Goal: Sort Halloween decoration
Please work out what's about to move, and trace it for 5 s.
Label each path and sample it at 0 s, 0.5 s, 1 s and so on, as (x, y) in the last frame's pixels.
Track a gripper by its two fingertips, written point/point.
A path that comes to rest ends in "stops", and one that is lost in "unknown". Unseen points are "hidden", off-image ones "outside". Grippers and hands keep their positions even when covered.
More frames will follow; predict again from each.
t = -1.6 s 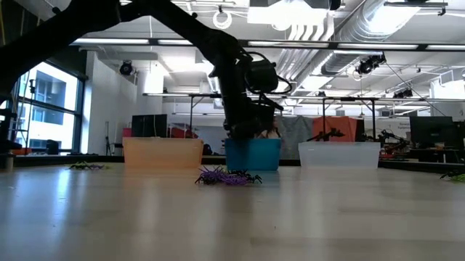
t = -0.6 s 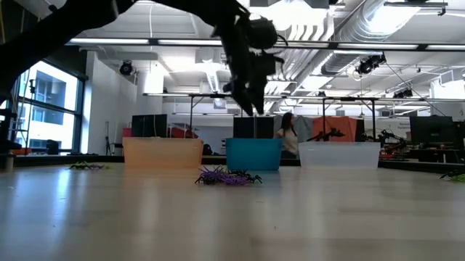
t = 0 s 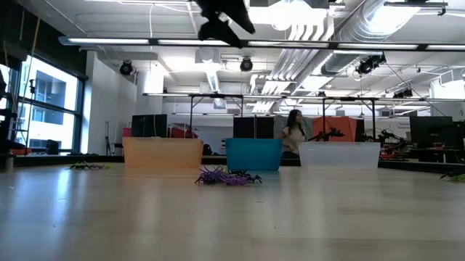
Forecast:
purple toy spider: (235, 181) (235, 181) (235, 181) (235, 181) (235, 181) (235, 181) (237, 181) (262, 153) (294, 118) (325, 84) (299, 87)
robot's left gripper: (239, 46)/(249, 33) (198, 17)/outside (177, 17)/outside (173, 26)/(176, 6) (173, 26)/(176, 6) (173, 26)/(176, 6) (174, 28)/(177, 8) (174, 28)/(177, 8) (174, 27)/(178, 7) (174, 28)/(178, 10) (175, 28)/(177, 12)
robot's right gripper: outside outside outside/(242, 0) (220, 94)/(227, 103) (231, 150)/(263, 157) (217, 149)/(252, 158) (224, 177)/(253, 181) (251, 192)/(255, 192) (274, 110)/(274, 110) (326, 73)/(326, 73) (286, 91)/(286, 91)

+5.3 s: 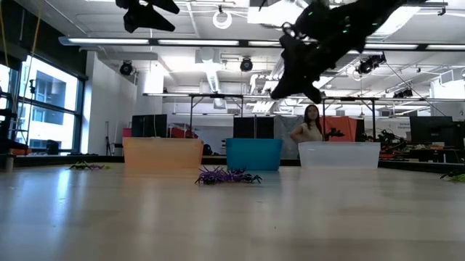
robot's left gripper: (174, 30)/(178, 14) (174, 31)/(178, 16) (174, 32)/(179, 17) (178, 41)/(183, 27) (181, 38)/(186, 23) (180, 33)/(185, 17) (181, 30)/(184, 13) (138, 43)/(126, 19) outside outside outside
robot's right gripper: (271, 99)/(271, 99) (258, 138)/(258, 138) (257, 164)/(257, 164) (253, 160)/(253, 160) (244, 147)/(253, 149) (234, 101)/(242, 105) (275, 75)/(284, 85) (262, 14)/(270, 35) outside/(277, 11) outside outside

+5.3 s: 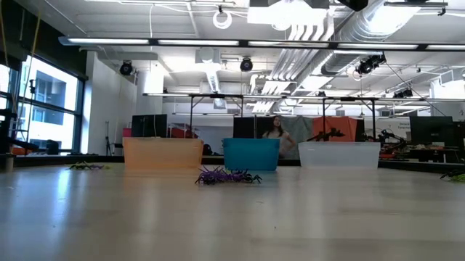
robot's right gripper: outside outside outside outside outside outside/(296, 0) outside/(296, 1) outside/(296, 1) outside/(296, 1) outside outside

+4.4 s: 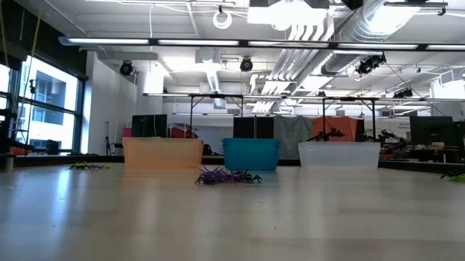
robot's left gripper: outside outside outside outside (249, 30)/(249, 30) (253, 122)/(254, 122) (248, 151)/(248, 151) (245, 151)/(248, 151) (241, 151)/(252, 150) (244, 136)/(256, 134) (245, 138)/(257, 136)

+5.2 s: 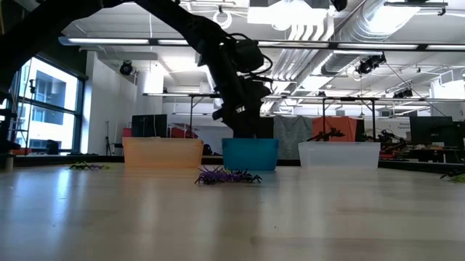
robot's left gripper: (247, 138)/(258, 135) (255, 75)/(265, 65) (237, 2)/outside outside outside outside outside outside outside outside outside
robot's right gripper: outside outside outside outside outside (218, 9)/(219, 16) (203, 113)/(203, 117) (200, 154)/(201, 153) (205, 162)/(205, 162) (202, 173)/(202, 172) (201, 171)/(201, 171)

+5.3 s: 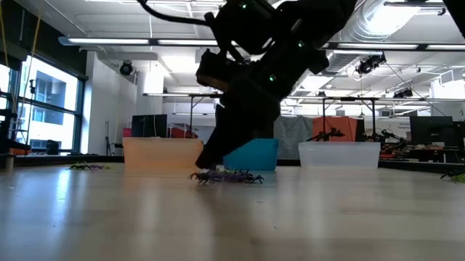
purple toy spider: (208, 166) (195, 129) (225, 77) (294, 28) (279, 28) (263, 28) (256, 64) (258, 124) hidden hidden hidden
robot's right gripper: (200, 163)/(200, 163) (187, 125)/(187, 125) (220, 76)/(220, 76) (286, 22)/(286, 22) outside (266, 3)/(266, 3) (243, 64)/(243, 64) (256, 127)/(256, 127) (254, 155)/(254, 155) (254, 162)/(254, 162) (253, 162)/(256, 163)

